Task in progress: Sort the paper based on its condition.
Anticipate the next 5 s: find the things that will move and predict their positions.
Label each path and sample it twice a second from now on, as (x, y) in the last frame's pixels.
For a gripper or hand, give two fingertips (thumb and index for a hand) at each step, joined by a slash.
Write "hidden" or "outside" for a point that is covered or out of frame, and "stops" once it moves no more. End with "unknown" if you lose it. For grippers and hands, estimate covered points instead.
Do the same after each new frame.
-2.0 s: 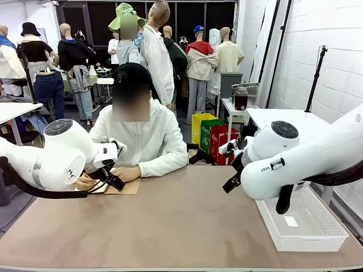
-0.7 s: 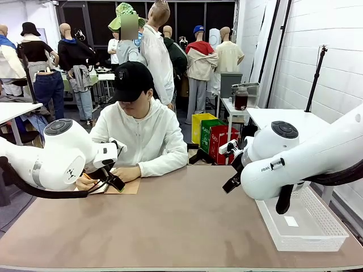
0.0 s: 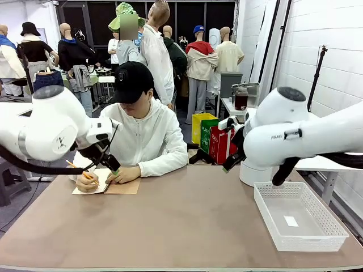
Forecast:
hand on the right: (111, 172)/(106, 182) (111, 173)/(103, 188) (111, 172)/(103, 189) stops
robot's left gripper: (118, 175)/(101, 166) (116, 157)/(99, 149) (111, 149)/(93, 141) stops
robot's right gripper: (241, 163)/(225, 173) (247, 144)/(230, 154) (252, 134)/(236, 145) (250, 133)/(234, 143) (243, 129)/(229, 138) (240, 129)/(226, 138) stops

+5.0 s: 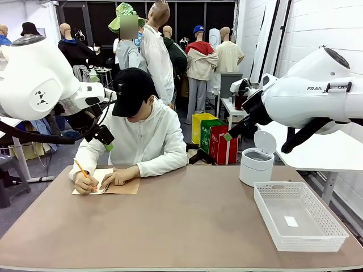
orange pencil: (86, 175) (85, 174) (85, 174) (77, 172) (77, 172) (81, 174) (82, 174) (81, 174) stops
hand on the left: (97, 184)/(95, 188) (97, 183)/(94, 187) (96, 183)/(93, 187) (87, 181)/(85, 185) (87, 181)/(85, 186) (91, 182)/(90, 187) (92, 182)/(90, 187) (91, 182)/(89, 187) stops

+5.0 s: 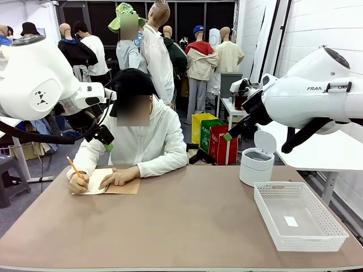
orange pencil: (78, 174) (78, 173) (78, 173) (77, 173) (76, 173) (75, 173) (74, 173) (74, 173) (71, 173) stops
hand on the left: (88, 182)/(87, 187) (88, 182)/(86, 187) (87, 182)/(85, 187) (86, 182)/(85, 187) (86, 182)/(84, 187) (84, 182)/(82, 187) (83, 181)/(81, 186) (82, 181)/(80, 186) (80, 181)/(78, 186) stops

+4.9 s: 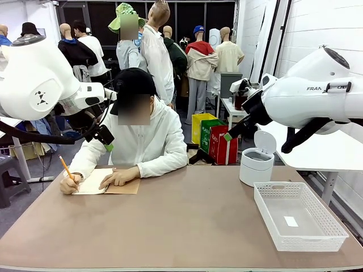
orange pencil: (69, 173) (70, 172) (71, 171) (87, 168) (126, 172) (149, 184) (153, 187) stops
white sheet of paper: (94, 181) (94, 181) (94, 181) (94, 181) (94, 181) (94, 180) (95, 179) (97, 177) (100, 175) (111, 163) (116, 158)
hand on the left: (79, 181)/(77, 186) (78, 181)/(76, 186) (77, 179)/(74, 184) (81, 168)/(75, 173) (96, 172)/(89, 176) (100, 180)/(97, 187) (101, 180)/(97, 189) (106, 180)/(100, 190) (115, 173)/(108, 181) (128, 159)/(124, 165) (134, 151)/(132, 157)
hand on the right: (113, 169)/(99, 189) (113, 169)/(99, 189) (113, 169)/(100, 188) (115, 169)/(104, 186) (125, 171)/(121, 179) (145, 183)/(149, 185) (122, 177)/(119, 188) (114, 177)/(108, 190) stops

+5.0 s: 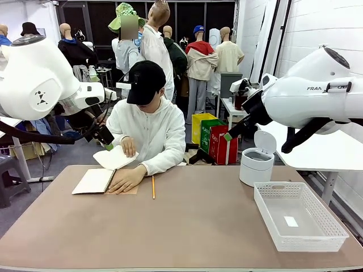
white sheet of paper: (116, 158) (128, 154) (117, 159) (113, 165) (115, 160) (118, 153) (119, 150) (121, 150) (120, 151) (122, 148) (123, 147)
hand on the left: (134, 151)/(132, 157) (138, 143)/(138, 148) (120, 156)/(118, 161) (117, 163)/(114, 168) (121, 151)/(117, 156) (124, 143)/(118, 150) (123, 144)/(114, 152) (123, 145)/(120, 161) (123, 146)/(123, 161) (124, 138)/(122, 156) (120, 133)/(117, 147)
hand on the right: (115, 178)/(108, 189) (115, 178)/(108, 189) (115, 178)/(108, 189) (115, 178)/(108, 189) (121, 160)/(112, 170) (129, 153)/(121, 161) (129, 151)/(127, 154) (125, 147)/(120, 152) (122, 145)/(115, 149) (123, 140)/(114, 145) (128, 134)/(111, 151)

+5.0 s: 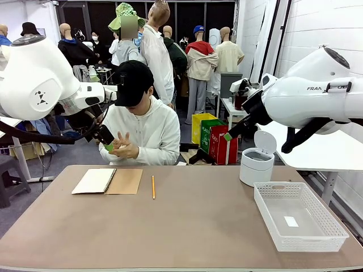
orange pencil: (153, 187) (153, 187) (153, 187) (153, 187) (154, 186) (140, 178) (116, 167) (92, 155) (87, 164) (86, 174) (87, 175)
white sheet of paper: (123, 147) (136, 154) (166, 182) (156, 201) (152, 208) stops
hand on the left: (120, 133)/(117, 147) (116, 142)/(113, 155) (115, 158)/(109, 165) (116, 157)/(112, 164) (117, 155)/(113, 164) (113, 156)/(109, 163) (105, 157)/(101, 163) (97, 158)/(93, 162) (98, 171)/(95, 175) (99, 181)/(97, 186) (99, 182)/(97, 187)
hand on the right: (128, 134)/(111, 151) (130, 147)/(129, 151) (155, 184)/(161, 188) (155, 182)/(167, 190) (153, 182)/(162, 186) (144, 179)/(148, 181) (130, 173)/(131, 177) (116, 167)/(115, 174) (112, 172)/(105, 184) (112, 177)/(100, 193) (111, 177)/(98, 194)
robot's right gripper: (241, 129)/(226, 138) (241, 129)/(226, 138) (241, 129)/(226, 138) (241, 129)/(226, 138) (241, 129)/(226, 138) (241, 129)/(226, 138) (233, 130)/(219, 140) (206, 142)/(194, 154) (194, 155)/(184, 168) (194, 154)/(184, 168) (184, 160)/(175, 174)

